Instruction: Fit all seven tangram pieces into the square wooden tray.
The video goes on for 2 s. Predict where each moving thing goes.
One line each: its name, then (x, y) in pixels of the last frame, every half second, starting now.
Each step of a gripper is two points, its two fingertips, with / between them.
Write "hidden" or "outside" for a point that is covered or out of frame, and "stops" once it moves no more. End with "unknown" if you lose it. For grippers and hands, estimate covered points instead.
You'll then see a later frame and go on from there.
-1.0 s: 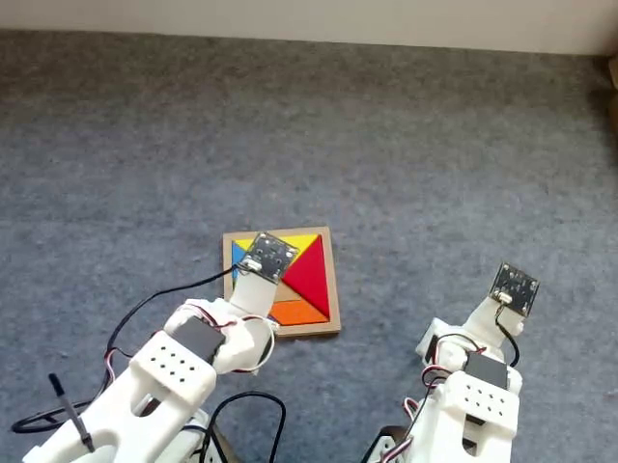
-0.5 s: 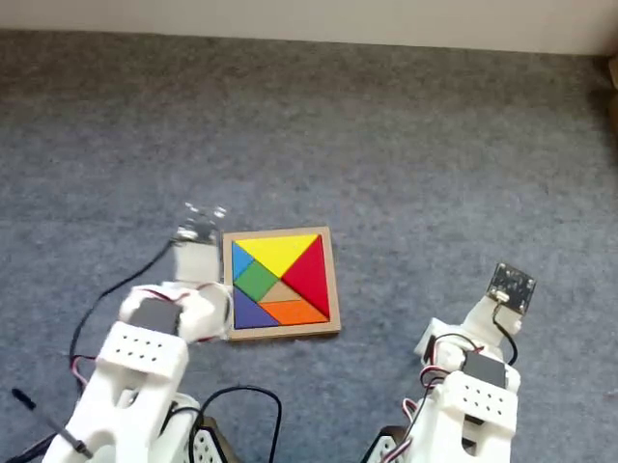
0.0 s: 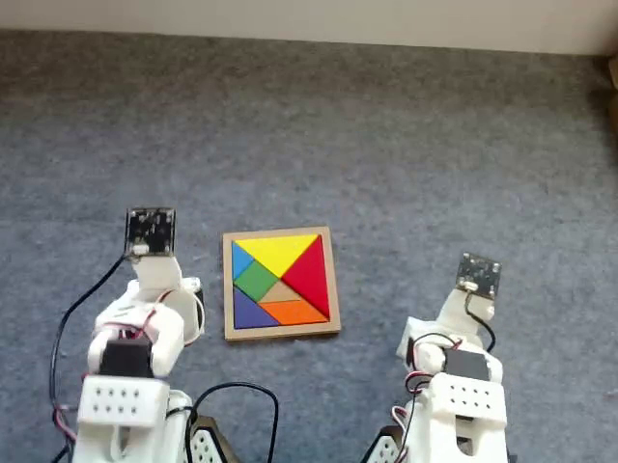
left gripper: (169, 288)/(158, 288) (171, 273)/(158, 275) (171, 295)/(160, 296) (172, 313)/(161, 313) (172, 315)/(161, 315)
right gripper: (451, 331)/(441, 328) (448, 309)/(437, 307) (446, 319)/(436, 317) (445, 327)/(435, 325) (445, 327)/(435, 325)

